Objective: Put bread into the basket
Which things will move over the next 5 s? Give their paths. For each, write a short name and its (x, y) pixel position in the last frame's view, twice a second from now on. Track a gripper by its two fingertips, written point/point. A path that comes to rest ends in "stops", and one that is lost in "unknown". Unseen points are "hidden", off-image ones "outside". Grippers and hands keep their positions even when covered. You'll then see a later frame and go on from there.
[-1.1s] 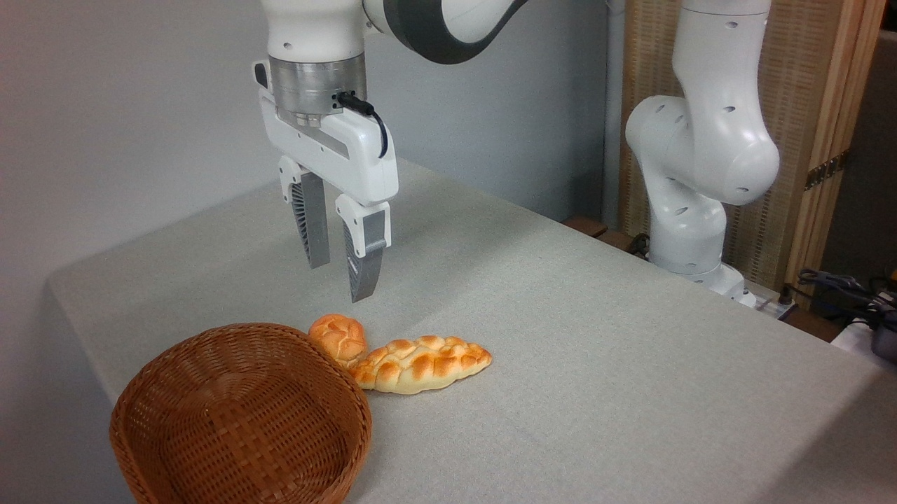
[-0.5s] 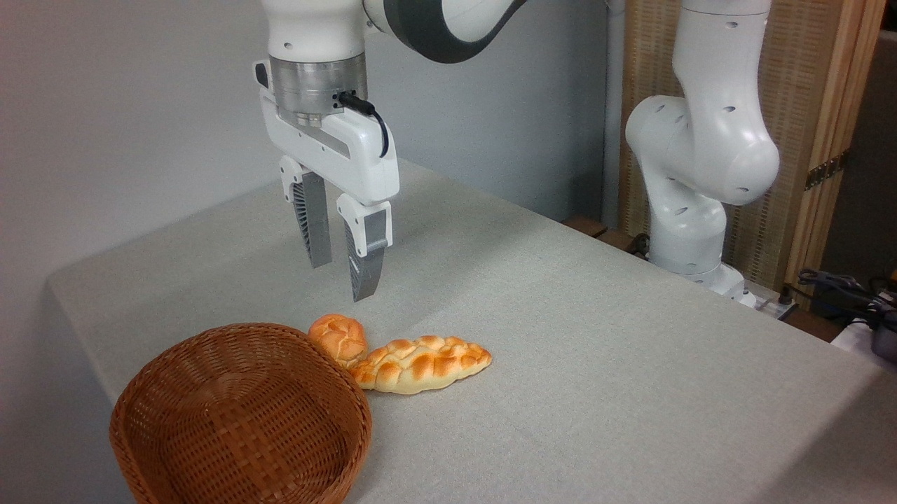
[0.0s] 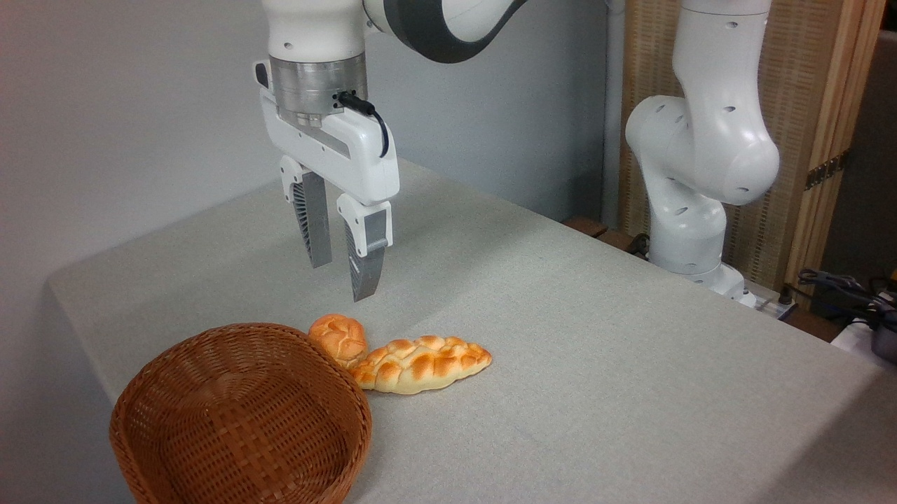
round bread roll: (336, 342) (336, 342) (336, 342) (336, 342) (336, 342) (336, 342) (334, 338) (327, 330) (326, 327) (326, 324) (310, 307)
robot gripper: (321, 265)/(364, 297) (321, 265)/(364, 297) (323, 264)/(366, 296) (326, 263)/(369, 296) (328, 263)/(371, 295) (334, 270)/(373, 303) (335, 289)/(368, 323) (324, 312)/(355, 344) (321, 324)/(347, 350) (320, 323)/(340, 343) (304, 302)/(325, 323)

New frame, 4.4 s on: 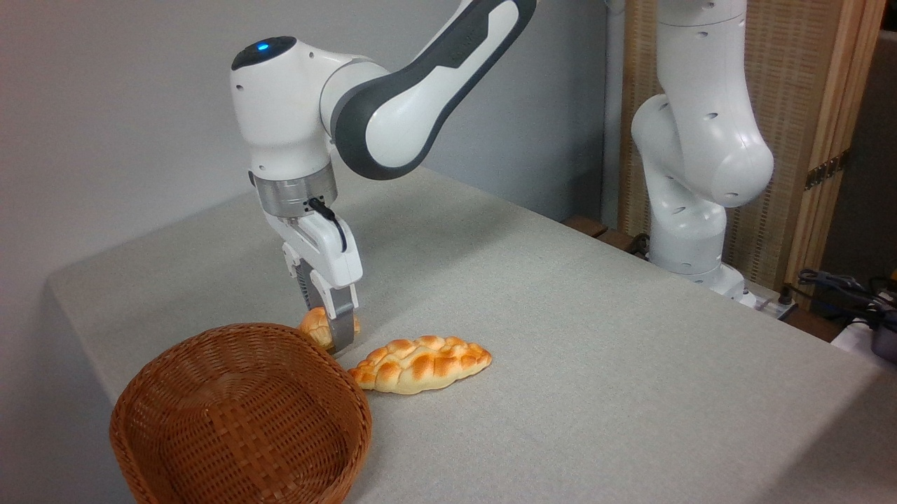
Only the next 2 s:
round bread roll: (329, 328) (313, 310) (296, 293) (265, 353) (257, 414)
robot gripper: (324, 328)/(343, 347) (307, 307)/(328, 327) (291, 286)/(313, 306) (247, 295)/(276, 325) (248, 296)/(285, 333)

